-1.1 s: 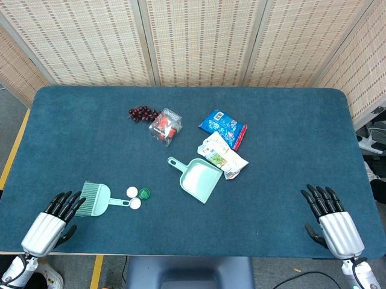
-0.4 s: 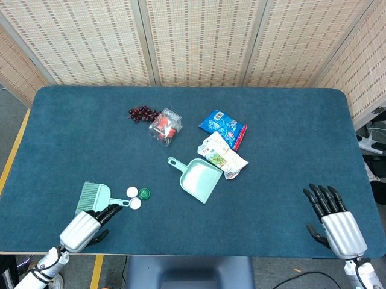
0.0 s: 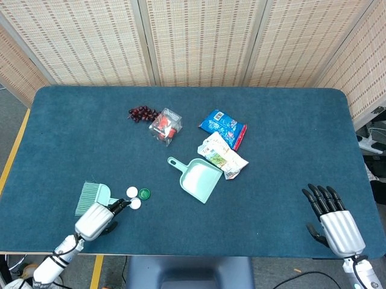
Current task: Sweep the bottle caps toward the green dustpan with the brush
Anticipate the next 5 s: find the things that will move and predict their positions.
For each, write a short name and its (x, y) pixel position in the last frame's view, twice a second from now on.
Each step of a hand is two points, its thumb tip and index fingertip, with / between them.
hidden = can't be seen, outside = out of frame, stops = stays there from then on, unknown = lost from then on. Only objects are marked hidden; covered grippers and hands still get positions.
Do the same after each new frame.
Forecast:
mint green hand brush: (100, 200) (100, 200) (100, 200) (99, 200) (102, 195) (108, 193) (121, 197) (138, 201) (159, 206) (165, 206) (121, 188)
white bottle cap: (132, 192) (132, 192) (132, 192) (132, 192) (132, 192) (132, 192) (132, 192) (139, 188) hidden (162, 188) (162, 188)
white bottle cap: (135, 204) (135, 204) (135, 204) (135, 204) (135, 204) (135, 204) (135, 204) (136, 204) hidden hidden (171, 208)
green bottle cap: (144, 194) (144, 194) (144, 194) (144, 194) (144, 194) (144, 194) (144, 194) (149, 194) (165, 197) hidden (171, 196)
left robot hand: (116, 223)/(130, 202) (110, 210)/(119, 195) (115, 209)/(123, 195) (116, 208)/(122, 196) (116, 204)/(121, 191) (112, 188)/(111, 177) (123, 191)/(122, 179) (143, 197)/(143, 185) (166, 204)/(167, 191) (174, 209)/(176, 196) (133, 197)/(136, 185)

